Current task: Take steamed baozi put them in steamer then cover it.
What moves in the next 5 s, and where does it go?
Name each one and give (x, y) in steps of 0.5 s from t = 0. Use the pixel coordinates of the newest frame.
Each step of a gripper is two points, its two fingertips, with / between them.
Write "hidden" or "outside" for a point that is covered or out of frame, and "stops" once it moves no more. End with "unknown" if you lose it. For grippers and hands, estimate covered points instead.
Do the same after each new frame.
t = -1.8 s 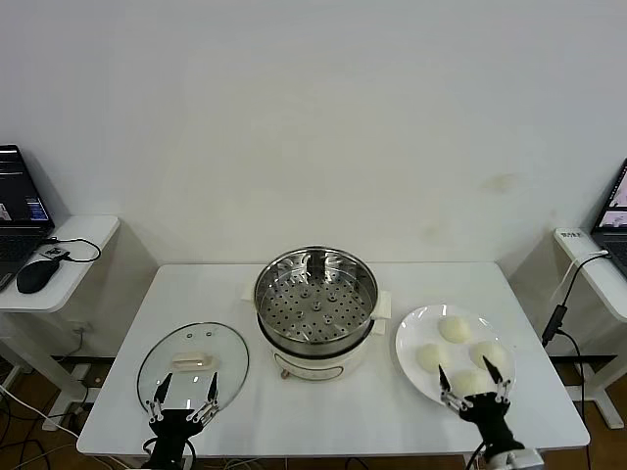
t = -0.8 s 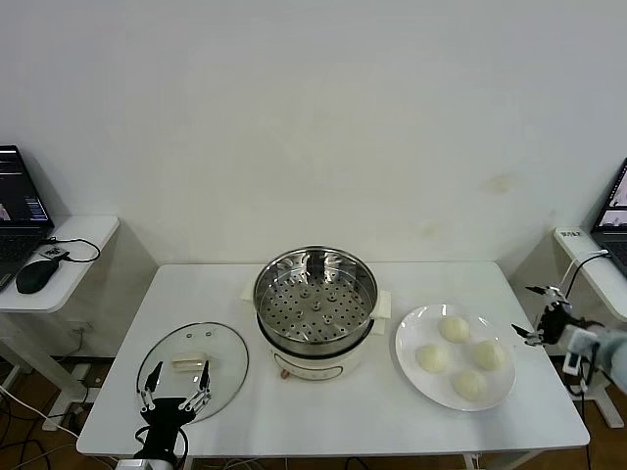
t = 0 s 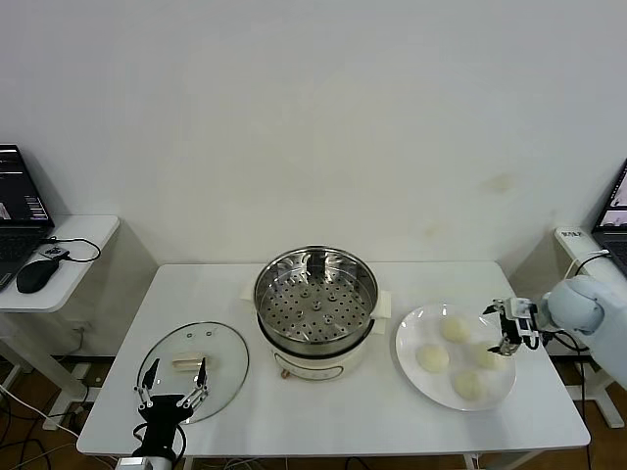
white baozi: (455, 329) (455, 329) (455, 329) (454, 329) (454, 314) (429, 272) (365, 241) (325, 258) (314, 272) stops
robot's left gripper: (157, 360)/(201, 359) (155, 359)/(200, 359) (154, 360)/(199, 359) (153, 360)/(198, 359) (154, 361)/(199, 360) (161, 358)/(205, 358) (155, 358)/(199, 358) (150, 361)/(195, 361) (146, 363)/(191, 363) (146, 364)/(192, 364) (141, 361)/(188, 362)
robot's right gripper: (481, 320)/(485, 354) (464, 318)/(468, 350) (459, 315)/(462, 346) (458, 320)/(460, 344) (461, 305)/(464, 328) (423, 239)/(427, 265) (346, 235)/(358, 260) (311, 254)/(331, 273) (306, 267)/(327, 281) (304, 261)/(332, 279) (342, 235)/(362, 266)

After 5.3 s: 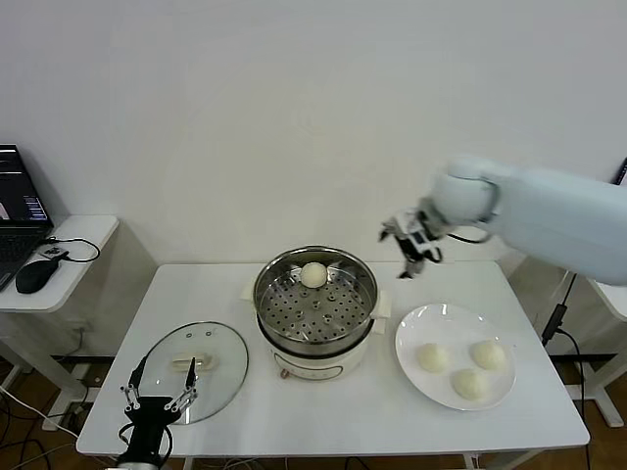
white baozi: (432, 357) (432, 357) (432, 357) (432, 357) (433, 346) (435, 327) (436, 307) (395, 284) (334, 266) (317, 278) (299, 290)
robot's left gripper: (144, 358)/(191, 359) (148, 357)/(194, 359) (148, 357)/(194, 360) (146, 357)/(192, 359) (145, 357)/(190, 359) (144, 359)/(190, 360) (145, 355)/(191, 357) (148, 349)/(193, 352) (138, 345)/(184, 347) stops
robot's right gripper: (403, 253)/(417, 290) (454, 307)/(463, 344) (455, 335)/(464, 372) (439, 339)/(447, 374) (428, 342)/(435, 376) (430, 347)/(436, 370) (437, 310)/(442, 335) (386, 250)/(391, 276) (320, 263)/(323, 288) (291, 284)/(294, 308) (286, 283)/(288, 312)

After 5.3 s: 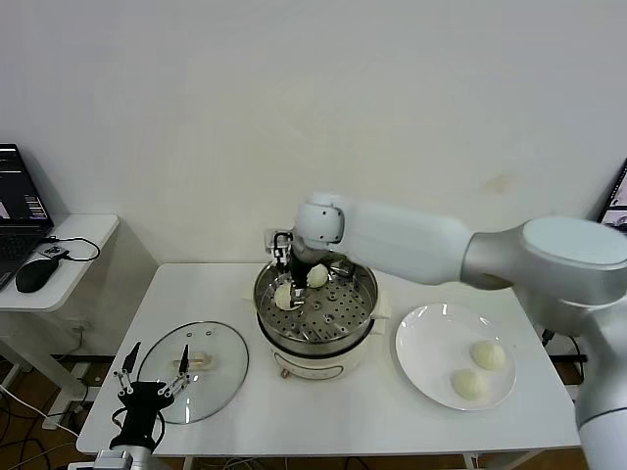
white baozi: (469, 384) (469, 384) (469, 384) (469, 384) (469, 384) (469, 384) (469, 381) (463, 348) (423, 288) (379, 274) (347, 294)
robot's left gripper: (137, 343)/(184, 345) (145, 343)/(191, 346) (150, 348)/(196, 352) (150, 352)/(195, 356) (148, 352)/(193, 356) (147, 352)/(192, 356) (147, 352)/(193, 355) (148, 349)/(194, 353) (149, 346)/(195, 350) stops
robot's right gripper: (293, 271)/(297, 304) (373, 261)/(385, 297) (450, 308)/(464, 346) (475, 353)/(489, 391) (474, 368)/(488, 406) (470, 369)/(481, 402) (469, 374)/(478, 400) (465, 343)/(473, 369) (426, 263)/(433, 289) (343, 263)/(355, 288) (305, 294)/(325, 314)

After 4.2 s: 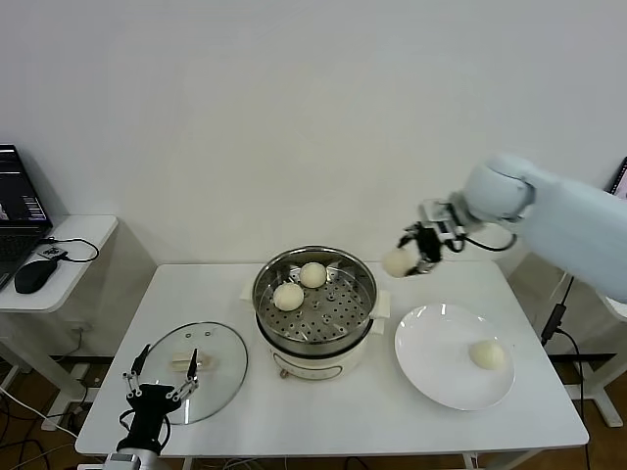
white baozi: (399, 262) (366, 282) (334, 302) (315, 316) stops
robot's right gripper: (391, 251)/(398, 277) (323, 276)/(338, 299) (303, 302)/(325, 319) (307, 310)/(332, 326) (305, 288)/(335, 312) (368, 253)/(385, 287) (454, 289)/(464, 325) (494, 330)/(503, 367) (498, 338)/(505, 373) (490, 339)/(496, 371) (488, 344)/(493, 368)

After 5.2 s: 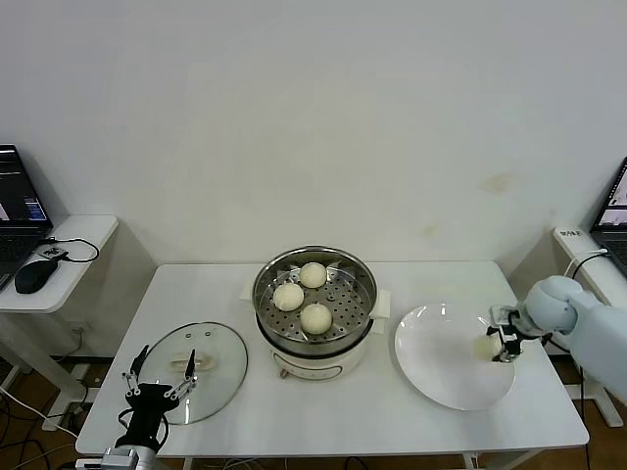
white baozi: (487, 348) (456, 284) (379, 260) (344, 277) (339, 291) stops
robot's left gripper: (145, 346)/(191, 350) (149, 342)/(194, 347) (143, 340)/(189, 345) (140, 338)/(186, 343) (139, 338)/(184, 342) (139, 338)/(184, 342) (142, 340)/(188, 345) (144, 344)/(189, 348) (129, 334)/(172, 347) (156, 354)/(176, 376) (169, 353)/(181, 377)
robot's right gripper: (489, 337)/(493, 362) (455, 274)/(459, 300) (380, 243)/(381, 269) (346, 268)/(347, 293) (344, 281)/(345, 305) (345, 267)/(345, 301) (362, 244)/(351, 279) (399, 222)/(369, 251) (497, 287)/(455, 296) (554, 338)/(507, 338) (560, 361)/(512, 361)

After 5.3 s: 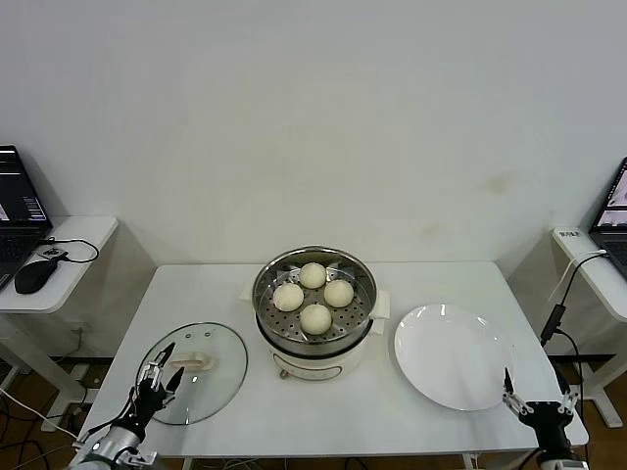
glass lid with cream handle: (193, 373) (193, 373) (193, 373) (186, 371) (166, 352) (191, 328) (233, 305) (277, 290) (310, 292) (315, 294) (315, 295)
robot's left gripper: (172, 345)/(182, 369) (179, 332)/(187, 356) (181, 326)/(188, 346) (182, 335)/(184, 341) (165, 324)/(166, 326) (152, 285)/(154, 287) (200, 259)/(201, 261) (265, 247)/(266, 250) (306, 250)/(307, 253) (313, 254)/(313, 257) (311, 256)/(311, 259)
robot's right gripper: (558, 368)/(511, 368) (554, 375)/(508, 374) (546, 378)/(501, 377) (536, 375)/(491, 375) (524, 375)/(480, 375) (513, 375)/(470, 376) (509, 376)/(465, 377) (503, 380)/(459, 381) (497, 382)/(454, 384) (494, 384)/(451, 385) (490, 384)/(447, 386)

